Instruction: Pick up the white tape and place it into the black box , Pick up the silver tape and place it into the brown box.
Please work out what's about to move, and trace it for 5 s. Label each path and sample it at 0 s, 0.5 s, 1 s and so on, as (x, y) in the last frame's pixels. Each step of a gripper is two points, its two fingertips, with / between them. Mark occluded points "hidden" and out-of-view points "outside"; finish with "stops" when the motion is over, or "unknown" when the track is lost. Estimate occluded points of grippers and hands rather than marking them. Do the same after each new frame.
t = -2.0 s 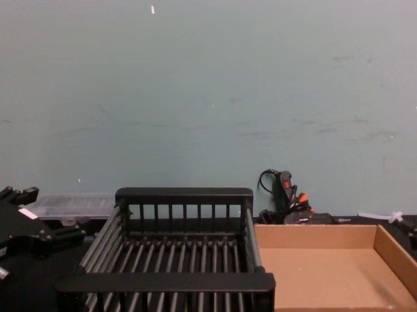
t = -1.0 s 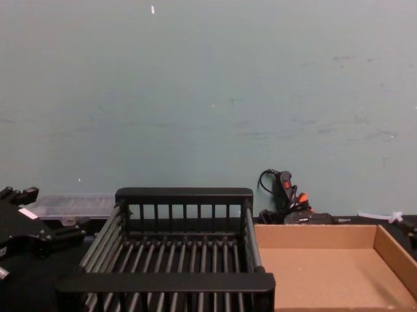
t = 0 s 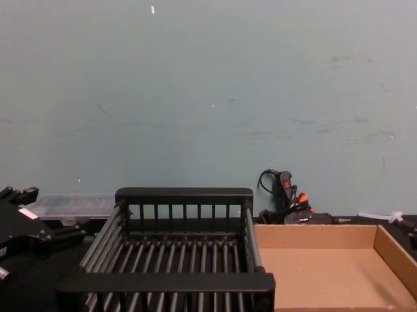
robot's right gripper: (404, 218)/outside (404, 218)/outside (405, 215)/outside (405, 211)/outside (405, 239)/outside outside outside outside outside stops

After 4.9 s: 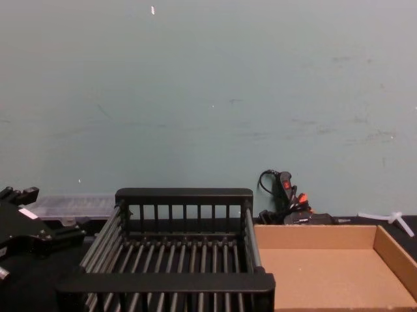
silver tape roll: hidden hidden hidden hidden hidden hidden (375, 225) (360, 236) (345, 248) (345, 259) (346, 271)
robot's right gripper: outside outside outside outside outside (414, 221)/outside (383, 184)/(390, 182) (361, 200)/(368, 199) (356, 226)/(363, 224) (354, 226)/(364, 223) (342, 227)/(372, 220)

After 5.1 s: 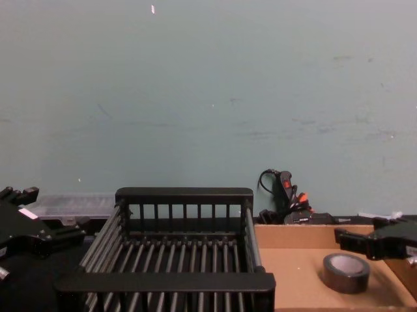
robot's right gripper: (340, 228)/(374, 219) (335, 229)/(380, 218) (339, 219)/(385, 209) (346, 219)/(391, 205) (336, 277)/(380, 250) outside/(356, 298) outside outside outside outside outside

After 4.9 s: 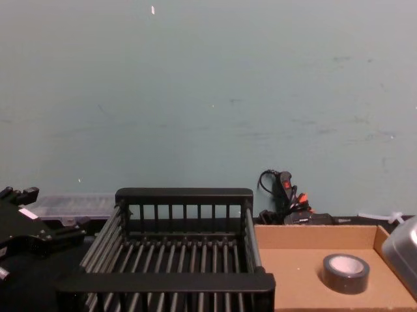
white tape roll: hidden hidden hidden hidden hidden (277, 285) (262, 237) (237, 177) (207, 177) (196, 207) (192, 220)
robot's right gripper: outside outside outside outside outside (294, 276)/(297, 272) (281, 191)/(285, 188) (256, 149)/(260, 147) (228, 156)/(232, 154) (216, 186)/(220, 185) (215, 199)/(219, 197)

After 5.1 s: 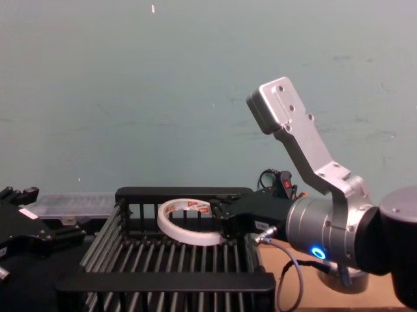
white tape roll: (192, 222) (203, 257) stops
robot's right gripper: (215, 199)/(219, 197) (207, 201)/(223, 194) (197, 206)/(231, 189) (206, 188)/(250, 169) (266, 155)/(312, 142) (339, 172)/(387, 162) (360, 214)/(409, 204) (360, 225)/(409, 215) stops

